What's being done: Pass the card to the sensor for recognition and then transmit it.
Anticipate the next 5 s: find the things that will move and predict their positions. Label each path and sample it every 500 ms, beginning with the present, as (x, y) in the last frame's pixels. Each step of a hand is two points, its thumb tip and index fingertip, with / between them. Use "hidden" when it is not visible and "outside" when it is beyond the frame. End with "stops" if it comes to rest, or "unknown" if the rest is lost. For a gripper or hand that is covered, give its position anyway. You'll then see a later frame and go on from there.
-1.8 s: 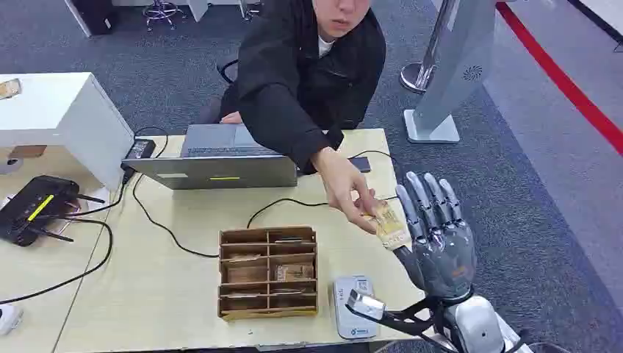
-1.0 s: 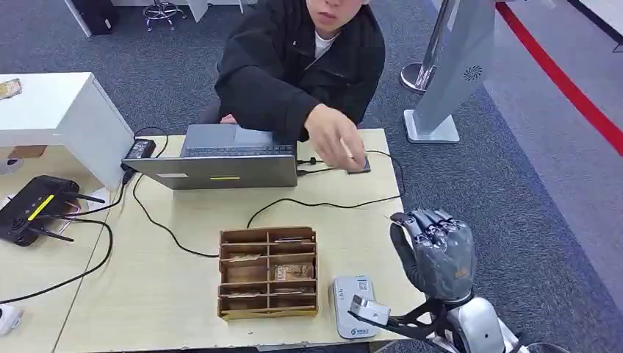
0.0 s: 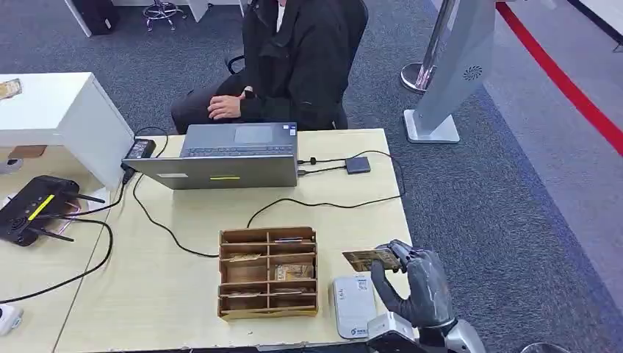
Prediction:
gold patterned card: (371, 260) (368, 271) (365, 278) (362, 283) (359, 285) (358, 290) (359, 296) (362, 298) stops
robot hand: (376, 263)/(381, 249) (372, 275)/(378, 258) (368, 282)/(375, 264) (365, 286)/(372, 269) (363, 288)/(370, 270) (361, 291)/(369, 274) (362, 298)/(370, 280) stops
human hand on the left: outside outside (174, 44)/(168, 55) (180, 47)/(176, 58) (188, 57)/(188, 67) (189, 62)/(190, 72) (183, 60)/(182, 70) (180, 59)/(180, 68) (185, 55)/(185, 65) (186, 55)/(185, 64) (194, 50)/(188, 58)
human hand on the right: (216, 97)/(208, 107) (200, 83)/(193, 91) (229, 65)/(223, 71) (239, 55)/(233, 60) (242, 56)/(236, 61) (242, 58)/(236, 63) (238, 56)/(231, 62) (237, 54)/(231, 61) (240, 51)/(233, 57) (239, 50)/(233, 56) (227, 50)/(218, 55)

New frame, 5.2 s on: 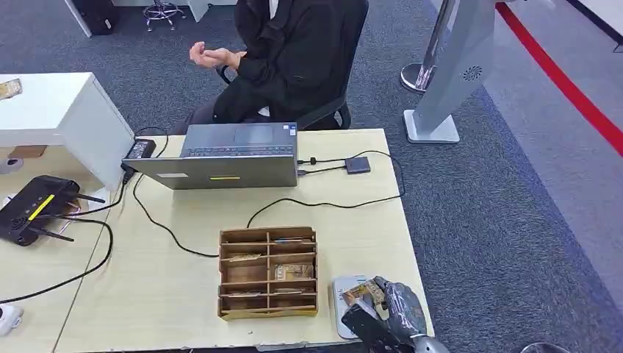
gold patterned card: (365, 295) (366, 289) (373, 272) (380, 260) (378, 238) (364, 206) (350, 186) (300, 134) (234, 62) hidden hidden
robot hand: (367, 297)/(374, 280) (368, 291)/(376, 274) (375, 277)/(384, 260) (383, 265)/(388, 250) (383, 243)/(385, 230) (366, 211)/(370, 197) (351, 194)/(356, 176) (332, 208)/(350, 165) (324, 249)/(354, 171) (332, 286)/(353, 204) (314, 301)/(324, 225)
human hand on the left: (201, 44)/(191, 52) (202, 57)/(195, 66) (198, 74)/(188, 84) (238, 72)/(227, 77) (260, 76)/(254, 85) (289, 115)/(285, 138) (333, 167)/(325, 190) (285, 124)/(284, 135) (227, 70)/(220, 75) (225, 104)/(215, 108) (217, 112)/(208, 116)
human hand on the right: (216, 50)/(203, 54) (220, 62)/(205, 66) (202, 80)/(192, 94) (216, 81)/(209, 91) (233, 92)/(226, 100) (243, 109)/(235, 117) (238, 109)/(230, 116) (237, 108)/(229, 115) (232, 106)/(223, 113) (226, 103)/(217, 111) (223, 101)/(214, 109)

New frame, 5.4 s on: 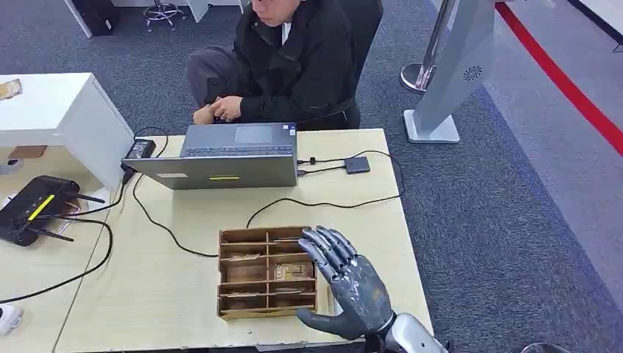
robot hand: (300, 313)/(302, 242) (302, 315)/(294, 252) (305, 317)/(287, 261) (305, 318)/(281, 267) (302, 319)/(279, 267) (299, 319)/(276, 268) (296, 317)/(274, 270) (294, 316)/(272, 273) stops
human hand on the right: (220, 99)/(211, 107) (222, 103)/(213, 112) stops

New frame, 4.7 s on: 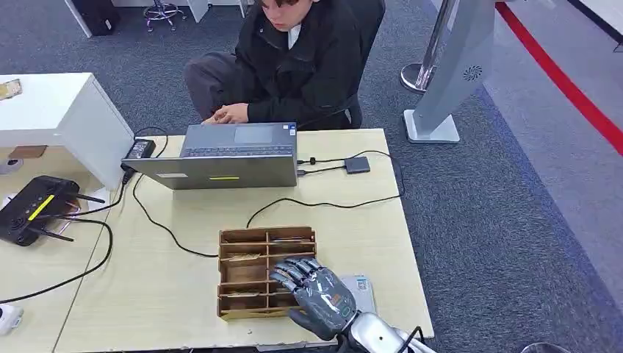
yellow patterned card: (288, 293) (288, 293) (288, 293) (288, 293) hidden hidden (285, 276) (285, 255) (296, 236) (301, 216) (306, 196)
robot hand: (291, 313)/(272, 275) (290, 313)/(271, 276) (288, 311)/(273, 282) (287, 307)/(278, 291) (285, 303)/(281, 294) (284, 301)/(281, 291) (285, 288)/(282, 279) (299, 273)/(297, 263) (310, 257)/(307, 247) (312, 237)/(309, 222) (313, 218)/(311, 197)
human hand on the left: (215, 117)/(203, 124) (215, 117)/(203, 124) (215, 118)/(203, 124) (214, 119)/(202, 124) (214, 119)/(203, 124) (211, 112)/(203, 118) (205, 83)/(206, 93) (243, 88)/(234, 101) (272, 151)/(250, 165) (289, 167)/(269, 185) (307, 183)/(288, 205)
human hand on the right: (224, 107)/(213, 117) (224, 107)/(213, 117) (225, 108)/(215, 118) (227, 110)/(217, 119) (227, 110)/(217, 120) (227, 111)/(218, 121) (230, 112)/(221, 121) (229, 111)/(220, 120) outside outside (232, 117)/(225, 122)

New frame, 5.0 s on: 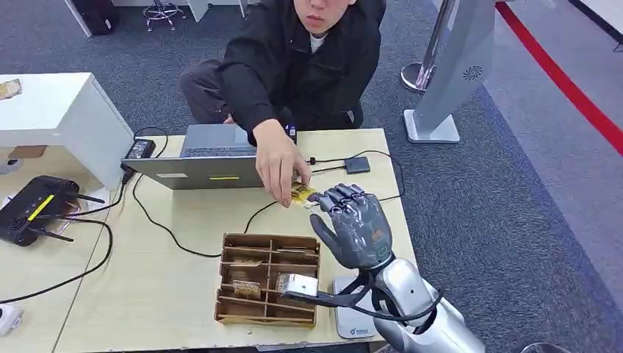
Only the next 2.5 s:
yellow patterned card: (306, 196) (240, 117) (227, 93) hidden hidden hidden
robot hand: (313, 218)/(311, 197) (311, 233)/(313, 184) (311, 255)/(333, 185) (350, 299)/(374, 215) (412, 325)/(399, 232) (444, 326)/(407, 234)
human hand on the left: (307, 183)/(288, 205) (243, 112)/(226, 128) (233, 93)/(215, 103) (239, 98)/(220, 107) stops
human hand on the right: (232, 117)/(225, 122) (228, 112)/(219, 117) (226, 106)/(215, 109) stops

